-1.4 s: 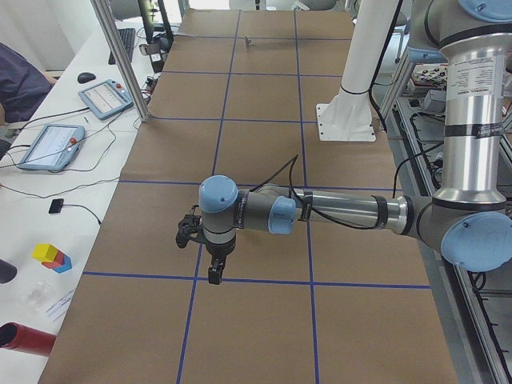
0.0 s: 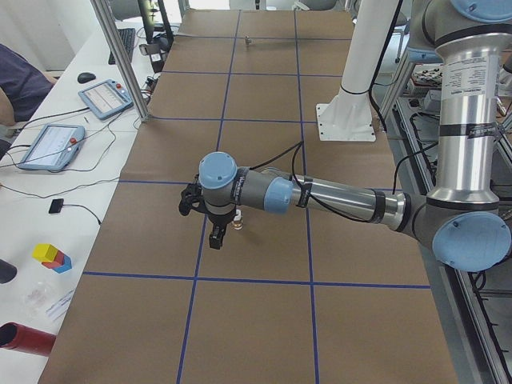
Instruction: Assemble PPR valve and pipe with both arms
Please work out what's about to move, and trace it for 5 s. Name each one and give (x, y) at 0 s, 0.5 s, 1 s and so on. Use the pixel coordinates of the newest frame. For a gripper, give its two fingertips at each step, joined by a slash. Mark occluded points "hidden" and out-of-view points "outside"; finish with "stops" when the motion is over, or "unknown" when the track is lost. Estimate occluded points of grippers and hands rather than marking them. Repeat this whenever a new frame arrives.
white and brass PPR valve: (238, 219) (238, 219) (238, 219) (238, 219) (238, 219) (238, 219) (238, 219) (237, 216) (237, 210) (237, 203) (237, 181)
robot's left gripper: (221, 235)/(229, 210) (221, 217)/(229, 194) (228, 215)/(233, 194) (234, 220)/(239, 200) (236, 224)/(241, 204) (236, 225)/(241, 206) (232, 225)/(238, 207) (232, 226)/(237, 209) (234, 224)/(237, 212) (236, 217)/(238, 208) (230, 165)/(232, 157)

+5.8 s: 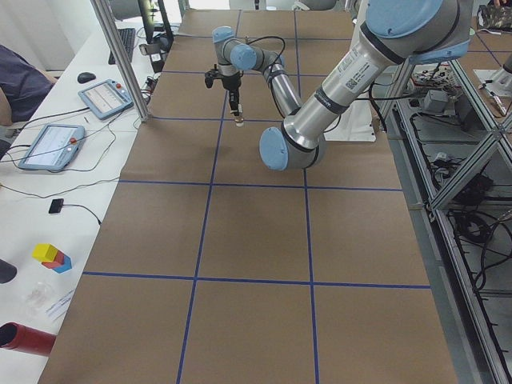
robot's left gripper: (235, 109)/(235, 104) (236, 110)/(236, 105) (237, 111)/(238, 105) (238, 111)/(239, 105) (238, 113)/(239, 108) (238, 114)/(239, 107) (236, 112)/(239, 101) (223, 116)/(226, 103) (208, 160)/(217, 143) (209, 195)/(220, 175) (210, 196)/(220, 176)
robot's right gripper: (257, 11)/(256, 5) (257, 11)/(256, 5) (257, 11)/(256, 5) (257, 11)/(256, 5) (257, 11)/(256, 6) (257, 11)/(256, 5) (255, 10)/(254, 5) (247, 9)/(245, 1) (245, 18)/(241, 12) (242, 33)/(237, 26) (244, 40)/(239, 33)

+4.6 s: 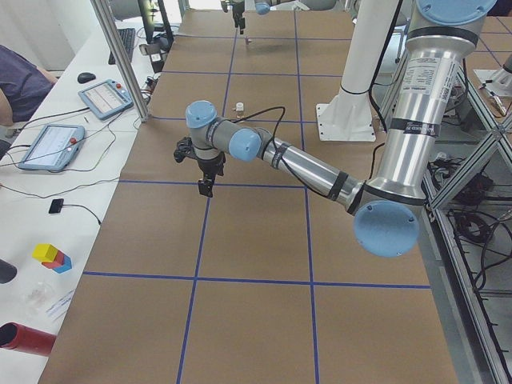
small metal pipe fitting: (248, 40) (248, 40) (248, 40) (248, 40) (248, 40) (248, 40) (247, 39) (246, 38) (244, 43) (239, 57) (235, 72)
robot's right gripper: (242, 35)/(237, 28) (245, 42)/(240, 35) (248, 45)/(243, 39) (250, 45)/(246, 40) (248, 44)/(245, 40) (248, 44)/(245, 40) (249, 43)/(246, 40) (248, 42)/(246, 40) (241, 31)/(239, 29) (226, 29)/(226, 27) (232, 63)/(233, 60)

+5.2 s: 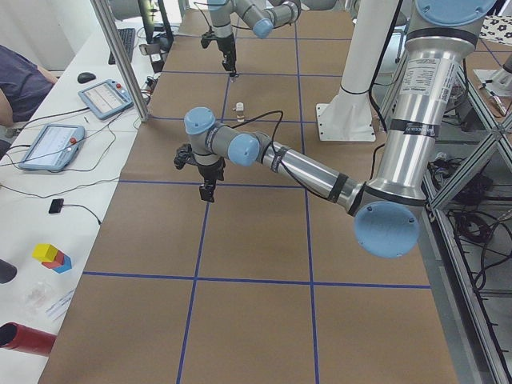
small metal pipe fitting: (234, 77) (235, 83) (237, 90) (239, 96) (239, 97) (238, 99) stops
robot's right gripper: (233, 74)/(234, 71) (235, 89)/(237, 86) (238, 96)/(239, 92) (237, 96)/(239, 93) (236, 99)/(237, 96) (237, 100)/(238, 96) stops

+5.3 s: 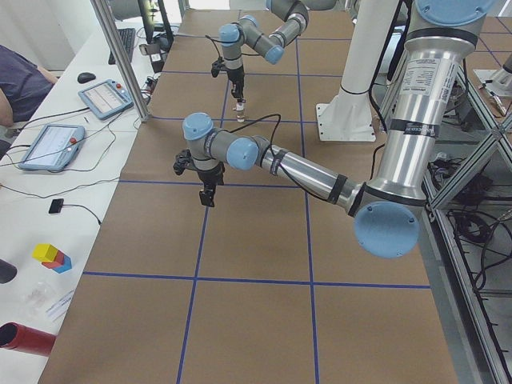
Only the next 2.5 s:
white and brass PPR valve: (240, 112) (240, 112) (240, 112) (238, 114) (234, 117) (229, 120)
small metal pipe fitting: (241, 102) (240, 104) (239, 104) (236, 106) (229, 112) (221, 118)

